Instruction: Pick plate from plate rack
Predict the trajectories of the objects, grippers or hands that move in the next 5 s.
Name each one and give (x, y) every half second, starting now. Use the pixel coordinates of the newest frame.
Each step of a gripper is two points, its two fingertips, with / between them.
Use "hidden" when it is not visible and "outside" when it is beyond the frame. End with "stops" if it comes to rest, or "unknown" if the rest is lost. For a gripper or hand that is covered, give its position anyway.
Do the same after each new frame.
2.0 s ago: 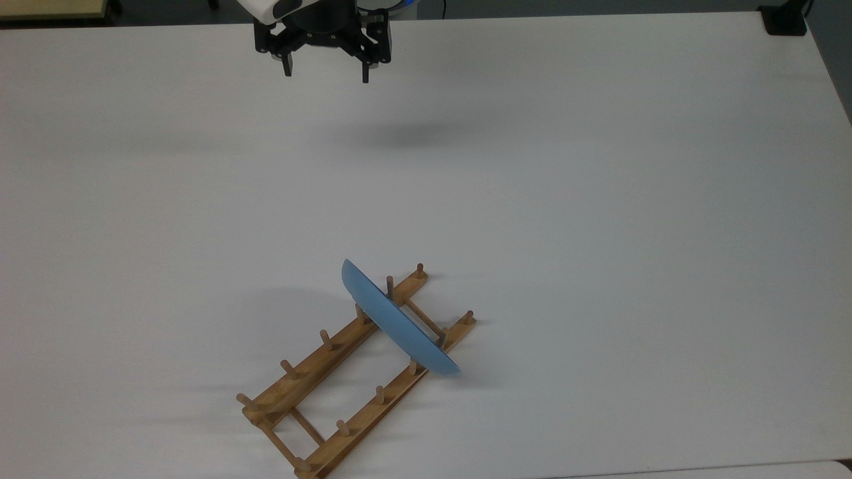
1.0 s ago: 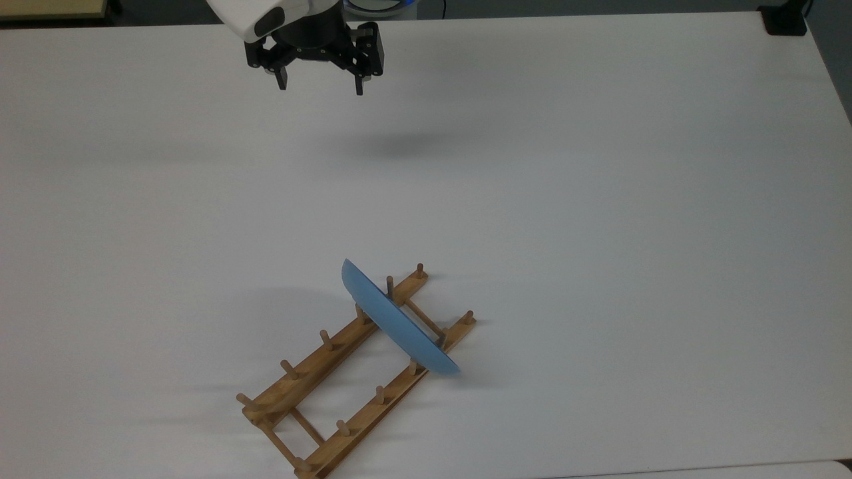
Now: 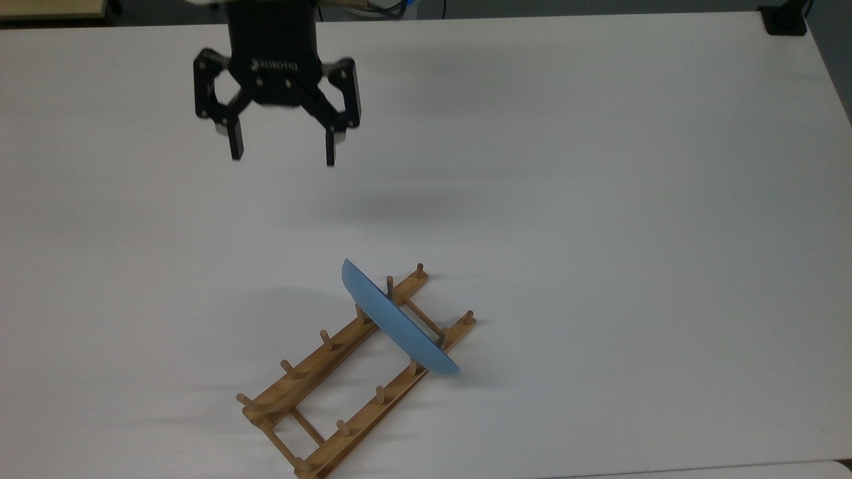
blue plate: (401, 318) (401, 318) (401, 318) (400, 318) (388, 315) (380, 310) (371, 300) (412, 284) stops
gripper: (241, 157)/(326, 162) (303, 232)/(380, 238) (322, 258)/(376, 262) (307, 271)/(353, 275) (319, 276)/(340, 278) (323, 276)/(335, 277) (317, 264)/(328, 266) (297, 244)/(305, 246) (317, 247)/(325, 249) (354, 252)/(376, 256) (408, 218)/(454, 221)

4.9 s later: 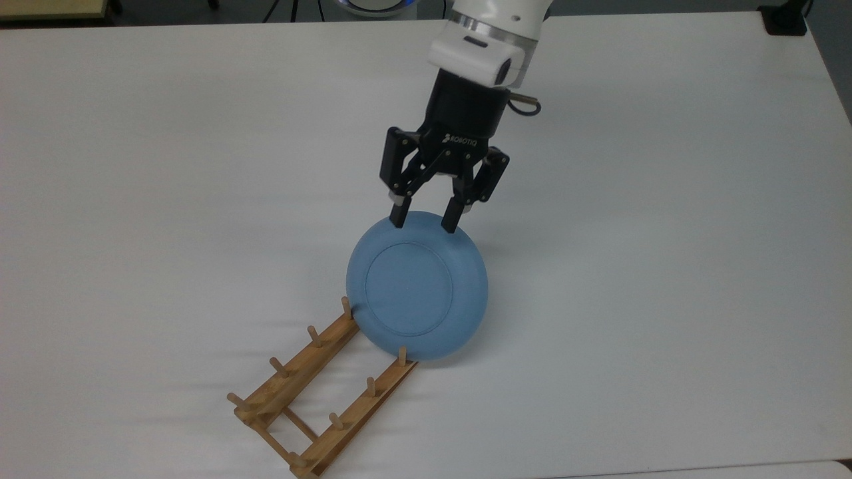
blue plate: (417, 286) (417, 286) (417, 286) (412, 285) (408, 286) (397, 300) (390, 308) (390, 303) (390, 302) (394, 301) (398, 299)
gripper: (397, 225)/(446, 230) (419, 213)/(456, 211) (415, 222)/(446, 218) (388, 233)/(418, 232) (352, 243)/(375, 244) (334, 264)/(350, 265) (336, 264)/(346, 266) (339, 264)/(342, 265) (340, 264)/(343, 265) stops

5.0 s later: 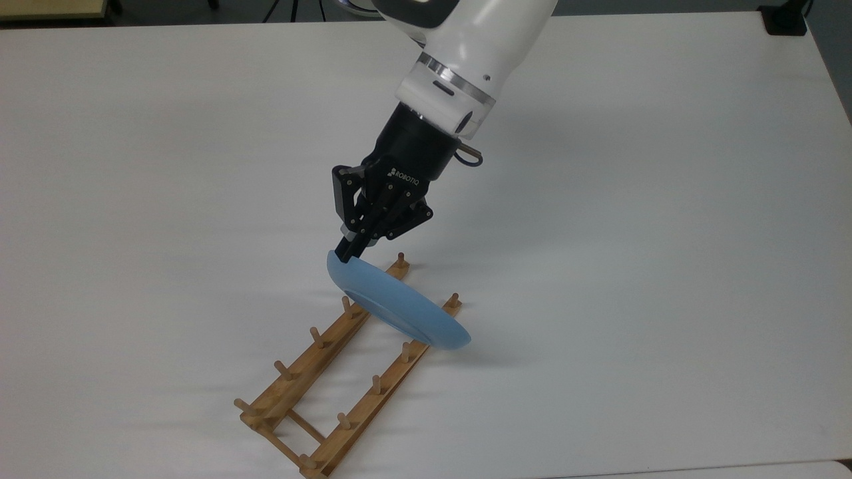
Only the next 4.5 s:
blue plate: (398, 299) (401, 289) (413, 280) (444, 257) (441, 187) (370, 168) (322, 182) stops
gripper: (342, 259)/(346, 260) (334, 242)/(338, 244) (335, 227)/(339, 229) (366, 225)/(371, 225) (378, 164)/(381, 164) (296, 162)/(299, 161) (259, 187)/(263, 187) (229, 187)/(271, 186) (261, 81)/(332, 77) (278, 71)/(349, 66)

